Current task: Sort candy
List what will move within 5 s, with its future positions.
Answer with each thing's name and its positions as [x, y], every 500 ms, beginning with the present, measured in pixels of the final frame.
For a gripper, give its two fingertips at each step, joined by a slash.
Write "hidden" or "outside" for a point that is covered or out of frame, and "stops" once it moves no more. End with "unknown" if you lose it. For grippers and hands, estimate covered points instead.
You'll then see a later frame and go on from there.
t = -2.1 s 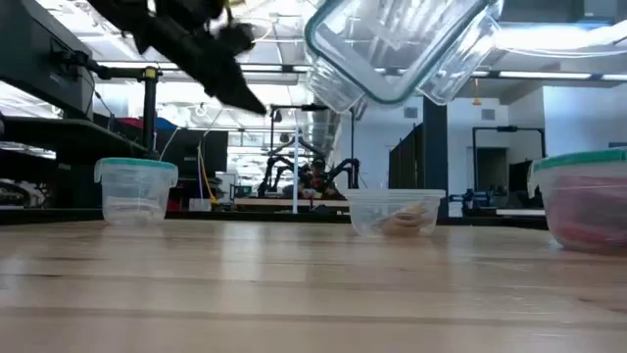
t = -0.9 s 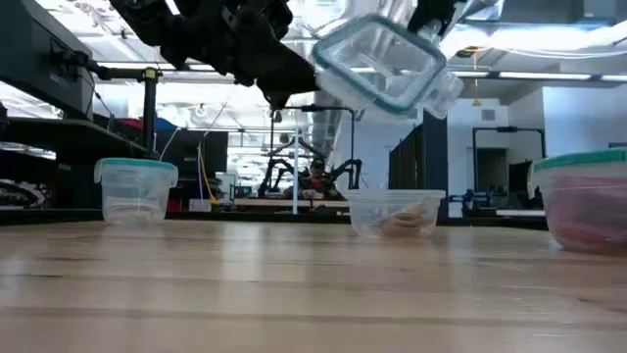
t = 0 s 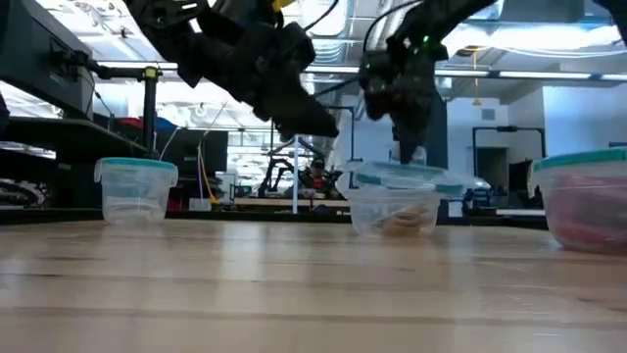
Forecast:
clear lid with teal rim: [409, 178] [392, 178] [382, 181] [383, 185] [384, 185] [386, 186] [389, 186] stops
clear container with brown candy: [394, 213] [386, 212] [381, 212] [381, 212] [381, 212] [383, 212] [387, 212] [391, 212] stops
left gripper: [338, 134]/[287, 140] [332, 142]/[282, 146] [327, 149]/[277, 150] [328, 159]/[282, 159] [334, 178]/[297, 179] [329, 184]/[304, 186] [318, 183]/[304, 185] [311, 183]/[306, 184] [321, 189]/[312, 188] [314, 195]/[305, 194] [296, 202]/[290, 201]
right gripper: [404, 165]/[410, 167] [388, 165]/[395, 167] [383, 168]/[397, 171] [399, 152]/[425, 154] [420, 98]/[455, 94] [436, 98]/[467, 93] [449, 133]/[466, 132] [461, 168]/[467, 169] [470, 196]/[477, 197] [452, 193]/[459, 194] [415, 168]/[422, 170]

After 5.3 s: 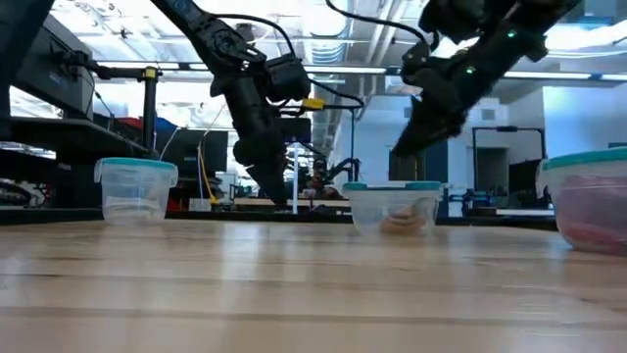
clear lid with teal rim: [393, 186] [393, 186] [393, 186] [393, 186] [394, 186] [381, 185] [366, 183] [366, 183] [359, 185] stops
clear container with brown candy: [394, 212] [394, 212] [394, 212] [394, 212] [394, 212] [381, 211] [367, 211] stops
left gripper: [285, 206]/[280, 206] [295, 197]/[288, 197] [303, 152]/[271, 156] [314, 151]/[281, 156] [326, 201]/[316, 203] [301, 220]/[293, 220] [264, 223]/[258, 223] [248, 216]/[241, 216] [238, 214]/[231, 214] [243, 206]/[236, 206] [260, 190]/[255, 191]
right gripper: [393, 153]/[400, 156] [391, 164]/[397, 168] [426, 160]/[432, 164] [442, 168]/[450, 171] [434, 193]/[443, 195] [443, 209]/[451, 210] [429, 204]/[436, 205] [365, 177]/[372, 180] [333, 175]/[340, 178] [335, 164]/[341, 167] [367, 159]/[372, 162]

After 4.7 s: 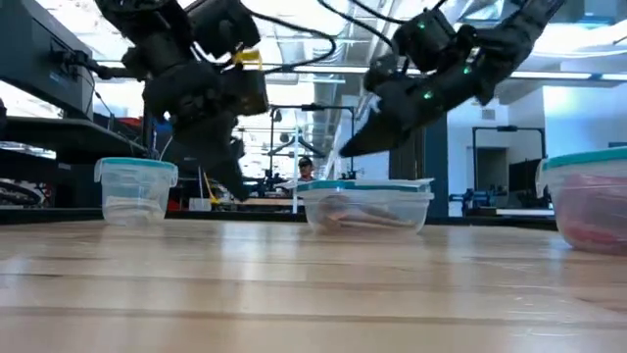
left gripper: [247, 200]/[241, 200] [269, 183]/[264, 184] [295, 174]/[289, 175] [321, 165]/[315, 165] [328, 178]/[323, 178] [338, 178]/[333, 180] [325, 159]/[319, 160] [294, 143]/[289, 144] [273, 142]/[267, 144] [286, 162]/[281, 164] [285, 154]/[280, 156]
right gripper: [339, 153]/[345, 157] [385, 163]/[390, 166] [416, 181]/[421, 184] [448, 200]/[453, 203] [420, 221]/[426, 223] [418, 220]/[424, 223] [416, 165]/[422, 168] [387, 145]/[396, 149] [353, 167]/[365, 172] [367, 160]/[383, 165] [409, 137]/[441, 147]

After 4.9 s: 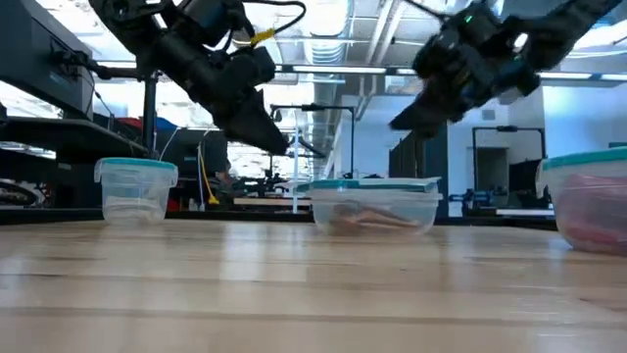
lidded container with red candy: [605, 201] [605, 201] [594, 196] [585, 201] [579, 202] [573, 204] [571, 204] [570, 204] [528, 206] [528, 206] [538, 193]
left gripper: [287, 153]/[282, 155] [276, 156]/[271, 158] stops
right gripper: [389, 125]/[421, 136] [488, 186]/[519, 188] [455, 204]/[461, 209] [447, 184]/[452, 187] [492, 180]/[499, 182] [538, 176]/[546, 177] [527, 177]/[539, 177] [563, 175]/[575, 175] [501, 183]/[513, 183] [474, 184]/[483, 187] [437, 216]/[444, 219]

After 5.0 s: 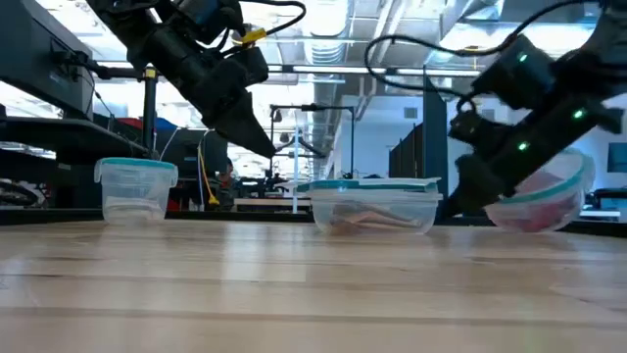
clear lid with teal rim: [368, 185] [334, 182] [315, 181] [317, 181] [327, 179] [329, 183] stops
clear container with brown candy: [374, 212] [346, 211] [333, 210] [333, 210] [334, 209] [327, 209] stops
lidded container with red candy: [538, 193] [546, 204] stops
left gripper: [275, 156]/[270, 158] [267, 158]/[262, 160] [242, 166]/[236, 168] [237, 201]/[230, 202] [255, 180]/[250, 181] [247, 195]/[241, 196] [241, 183]/[235, 184] [254, 150]/[249, 152] [255, 160]/[250, 162] [252, 184]/[246, 186] [259, 197]/[252, 198]
right gripper: [437, 216]/[444, 219] [409, 206]/[417, 209] [409, 203]/[416, 207] [402, 213]/[410, 216] [390, 214]/[398, 218] [384, 214]/[393, 218] [384, 163]/[412, 176] [355, 110]/[417, 129] [302, 155]/[369, 166] [298, 174]/[357, 181] [304, 169]/[352, 174]

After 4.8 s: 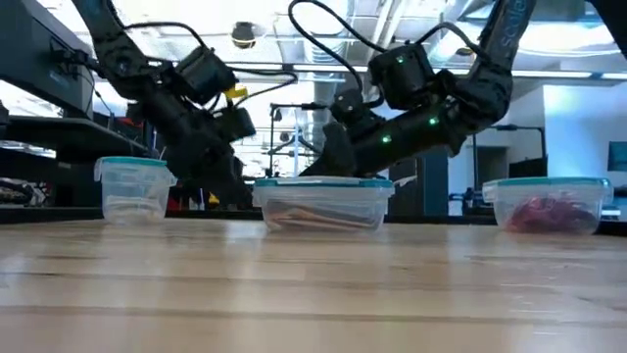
clear lid with teal rim: [325, 183] [337, 184] [349, 185] [361, 185] [353, 184] [348, 183] [348, 183] [351, 183] stops
clear container with brown candy: [323, 208] [335, 209] [347, 210] [359, 211] [352, 211] [346, 211] [346, 211] [350, 211] stops
left gripper: [253, 206]/[245, 207] [269, 183]/[263, 184] [286, 159]/[280, 161] [303, 136]/[298, 138] [313, 155]/[308, 157] [322, 164]/[317, 166] [307, 170]/[302, 171] [298, 181]/[294, 182] stops
right gripper: [297, 177]/[351, 182] [315, 157]/[353, 161] [333, 136]/[355, 141] [352, 116]/[358, 120] [369, 148]/[375, 152] [375, 163]/[382, 168] [369, 156]/[375, 160] [373, 164]/[380, 168] stops

